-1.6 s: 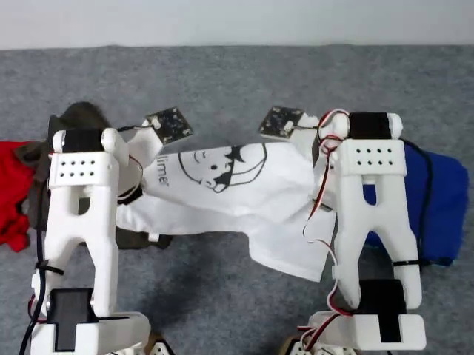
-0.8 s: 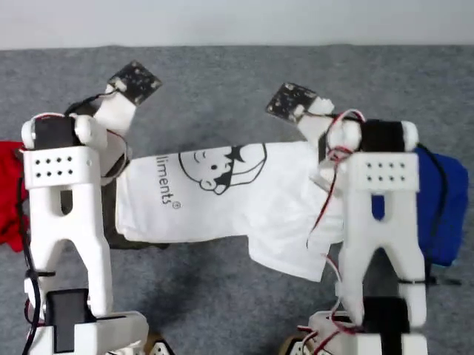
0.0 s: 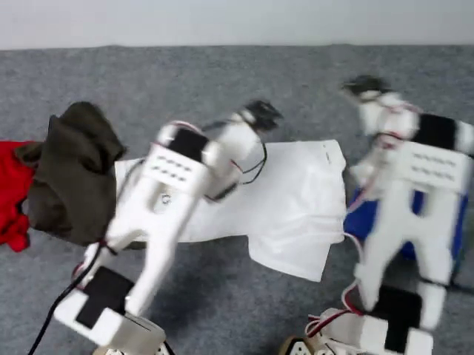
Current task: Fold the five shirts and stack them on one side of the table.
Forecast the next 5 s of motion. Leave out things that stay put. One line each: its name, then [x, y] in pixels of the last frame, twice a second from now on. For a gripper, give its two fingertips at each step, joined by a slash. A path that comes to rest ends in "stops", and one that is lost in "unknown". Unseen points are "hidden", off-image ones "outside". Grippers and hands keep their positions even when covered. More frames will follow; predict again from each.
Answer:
left gripper: [222, 194]/[218, 189] [276, 219]/[273, 214] [305, 227]/[302, 222] [296, 211]/[293, 206] [287, 194]/[283, 190] [279, 180]/[275, 175] [272, 166]/[267, 160] [262, 181]/[258, 176] [261, 168]/[256, 163] [250, 202]/[244, 195] [274, 238]/[269, 226]

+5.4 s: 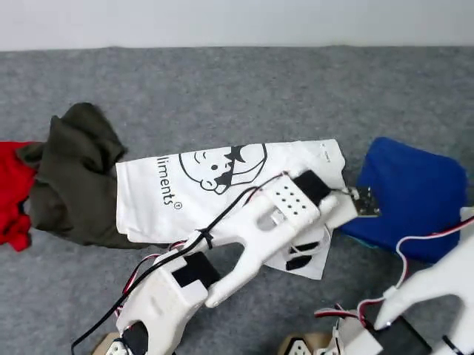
white printed T-shirt: [238, 199] [238, 199] [236, 196] [230, 192] [224, 190] stops
left gripper: [294, 268]/[290, 251] [291, 273]/[286, 261] [298, 249]/[295, 245] [286, 217]/[283, 212] [253, 195]/[250, 190] [255, 206]/[239, 189] [241, 173]/[230, 165] [203, 167]/[190, 162] [165, 160]/[150, 158] [142, 166]/[123, 164] [149, 182]/[121, 179]
right gripper: outside [460, 243]/[452, 231] [460, 243]/[452, 231] [460, 243]/[452, 231] [460, 243]/[452, 231] [460, 243]/[452, 231] [459, 243]/[451, 232] [441, 233]/[431, 228] [423, 223]/[410, 224] [413, 217]/[398, 221] [414, 218]/[400, 222]

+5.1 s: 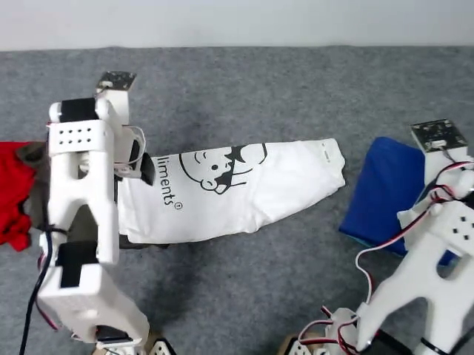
white printed T-shirt: [224, 190] [224, 190] [224, 190] [224, 190] [229, 190] [233, 190] [249, 188] [265, 186] [280, 183] [285, 183] [286, 184]
left gripper: [151, 184]/[121, 181] [136, 194]/[109, 192] [142, 204]/[116, 203] [144, 209]/[119, 207] [154, 205]/[138, 203] [165, 200]/[158, 199] [205, 194]/[199, 192] [249, 186]/[244, 183] [294, 178]/[289, 174] [322, 180]/[310, 171] [297, 169]/[288, 162]
right gripper: [415, 218]/[400, 222] [416, 219]/[401, 223] [416, 219]/[401, 223] [416, 219]/[401, 223] [416, 219]/[401, 223] [416, 219]/[401, 223] [420, 221]/[405, 224] [426, 225]/[411, 226] [431, 229]/[417, 228] stops

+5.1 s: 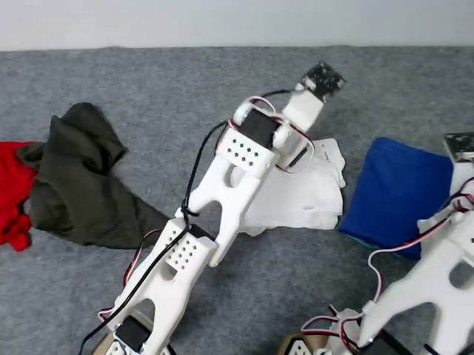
left gripper: [290, 166]/[282, 160] [296, 176]/[289, 169] [296, 156]/[290, 151] [241, 138]/[234, 134] [124, 125]/[115, 125] [57, 158]/[47, 159] [56, 159]/[47, 160] [55, 160]/[46, 161] [55, 161]/[45, 163] [54, 165]/[45, 166] [54, 168]/[44, 169]
right gripper: [433, 229]/[418, 229] [430, 232]/[415, 231] [415, 231]/[401, 232] [365, 199]/[351, 205] [319, 169]/[306, 177] [308, 162]/[296, 170] [291, 183]/[279, 191] [274, 205]/[263, 211] [266, 221]/[256, 226] [298, 214]/[285, 220] [324, 204]/[309, 209]

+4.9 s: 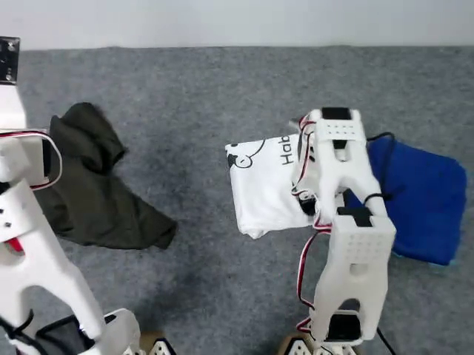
white printed T-shirt: [287, 183] [287, 183] [287, 183] [285, 183] [276, 166] [271, 161] [271, 161] [271, 161] [272, 159] [285, 153] [331, 152]
right gripper: [323, 209]/[309, 214] [326, 184]/[311, 188] [330, 177]/[312, 180] [320, 183]/[312, 185] [306, 156]/[299, 161] [304, 141]/[286, 151] [303, 148]/[272, 146] [299, 172]/[265, 156] [288, 178]/[264, 162] [283, 156]/[278, 155] [329, 150]/[322, 150]

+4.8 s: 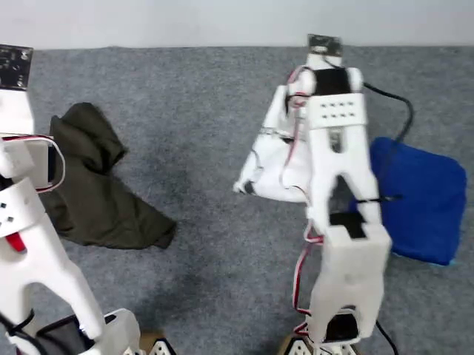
white printed T-shirt: [301, 146] [376, 161] [407, 176] [409, 197] [410, 197] [415, 197] stops
dark olive shirt: [90, 189] [90, 189] [90, 189] [90, 189] [90, 189] [90, 189] [90, 189] [90, 189] [89, 188] [88, 185] [98, 160]
left gripper: [57, 171]/[47, 172] [57, 171]/[47, 172] [57, 171]/[47, 172] [57, 171]/[47, 172] [57, 171]/[47, 172] [56, 175]/[46, 177] [68, 198]/[56, 198] [133, 233]/[115, 227] [160, 234]/[142, 223] [156, 219]/[150, 215] [160, 160]/[153, 156]
right gripper: [298, 143]/[291, 143] [376, 160]/[369, 160] [409, 175]/[402, 173] [430, 176]/[420, 174] [440, 171]/[421, 167] [445, 173]/[428, 167] [413, 168]/[395, 166] [396, 206]/[378, 206] [391, 213]/[372, 213] stops

